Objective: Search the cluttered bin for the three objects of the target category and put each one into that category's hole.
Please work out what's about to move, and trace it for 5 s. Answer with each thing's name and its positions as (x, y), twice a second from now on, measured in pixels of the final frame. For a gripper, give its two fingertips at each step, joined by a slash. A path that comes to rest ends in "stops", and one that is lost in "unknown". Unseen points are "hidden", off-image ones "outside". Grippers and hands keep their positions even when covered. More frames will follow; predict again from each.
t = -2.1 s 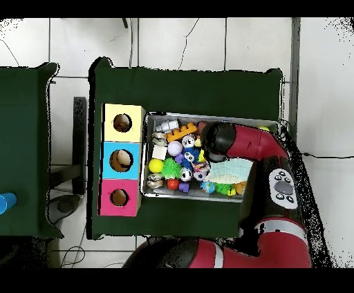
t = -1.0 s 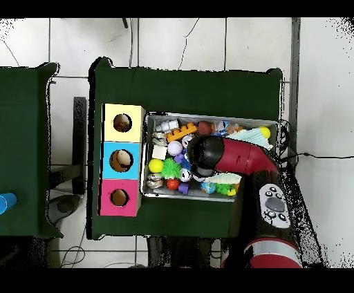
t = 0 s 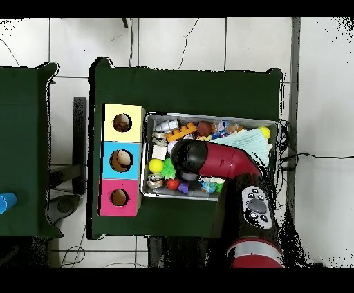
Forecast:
light blue cloth: (242, 156) (242, 156) (242, 156) (242, 156) (242, 156) (242, 156) (242, 156) (244, 156) (249, 157) stops
gripper: (192, 167)/(192, 167) (187, 167)/(187, 167) (188, 164)/(190, 164) (184, 164)/(195, 165) (187, 165)/(197, 166) (199, 160)/(210, 161) (212, 152)/(223, 154) (219, 148)/(230, 150) (223, 146)/(233, 147) (228, 147)/(229, 147) (229, 146)/(229, 146)

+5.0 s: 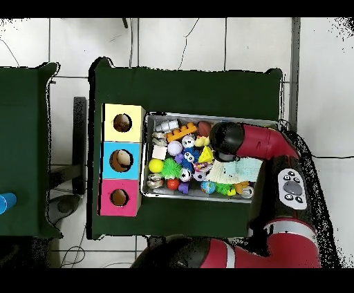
light blue cloth: (249, 157) (250, 157) (251, 158) (252, 159) (253, 159) (253, 159) (250, 159) (243, 159) stops
gripper: (229, 146)/(229, 146) (232, 144)/(232, 144) (239, 139)/(239, 139) (250, 134)/(250, 134) (249, 132)/(255, 133) (245, 132)/(256, 133) (234, 141)/(245, 142) (228, 148)/(240, 150) (227, 151)/(239, 153) (227, 151)/(239, 153) (228, 145)/(239, 147)

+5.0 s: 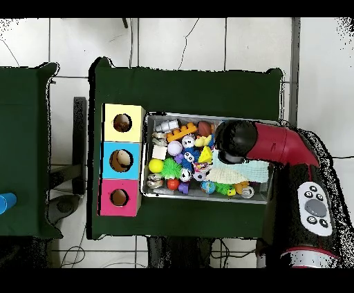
light blue cloth: (242, 159) (242, 159) (242, 159) (242, 159) (242, 159) (242, 159) (241, 159) (232, 161) (217, 166) (190, 176) (167, 184)
gripper: (228, 145)/(239, 147) (226, 146)/(237, 148) (227, 146)/(238, 148) (229, 149)/(240, 150) (234, 149)/(237, 149) (235, 146)/(235, 146) (232, 152)/(232, 152) (227, 164)/(227, 164) (212, 170)/(212, 170) (185, 182)/(185, 182) (162, 193)/(162, 193)

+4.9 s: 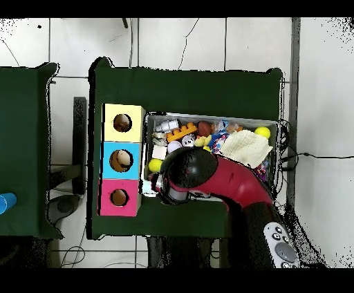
light blue cloth: (169, 184) (160, 187) (163, 188) (163, 187) (164, 185) (164, 184) (164, 183) (166, 183) (169, 184) stops
gripper: (165, 191)/(165, 191) (157, 191)/(157, 191) (161, 188)/(161, 188) (171, 185)/(171, 185) (172, 183)/(172, 183) (171, 183)/(174, 183) (169, 180)/(178, 182) (169, 174)/(179, 175) (176, 164)/(186, 165) (180, 154)/(191, 155) (186, 147)/(196, 149)

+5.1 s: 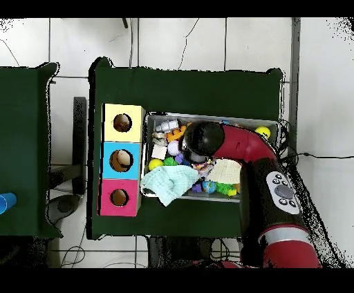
light blue cloth: (169, 184) (169, 184) (169, 184) (169, 184) (168, 184) (167, 184) (167, 185) (167, 185) (166, 184) (164, 184) (162, 179)
colorful polka-dot cloth: (216, 155) (216, 155) (216, 155) (216, 155) (216, 156) (216, 158) (216, 158) (215, 158) (213, 158) (209, 156) (201, 151)
gripper: (188, 147)/(198, 149) (197, 145)/(208, 148) (197, 149)/(207, 151) (194, 158)/(204, 161) (195, 175)/(205, 177) (193, 177)/(203, 178) (192, 177)/(202, 179) (195, 177)/(196, 177) (196, 176)/(196, 176) (187, 170)/(187, 170) (174, 164)/(174, 164)

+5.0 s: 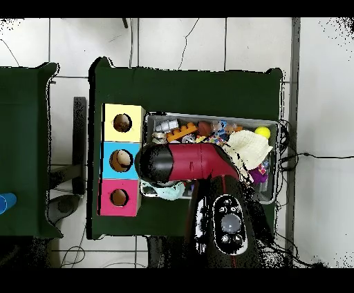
light blue cloth: (162, 179) (163, 179) (164, 179) (164, 178) (165, 177) (168, 175) (173, 171) stops
colorful polka-dot cloth: (201, 151) (201, 149) (201, 146) (200, 146) (201, 145) (205, 144) (212, 143) stops
gripper: (174, 164)/(174, 164) (177, 159)/(177, 159) (176, 158)/(179, 158) (171, 156)/(182, 156) (170, 153)/(181, 153) (182, 148)/(193, 149) (208, 139)/(219, 141) (211, 139)/(221, 142) (210, 139)/(220, 142) (214, 141)/(214, 141) (212, 141)/(212, 141)

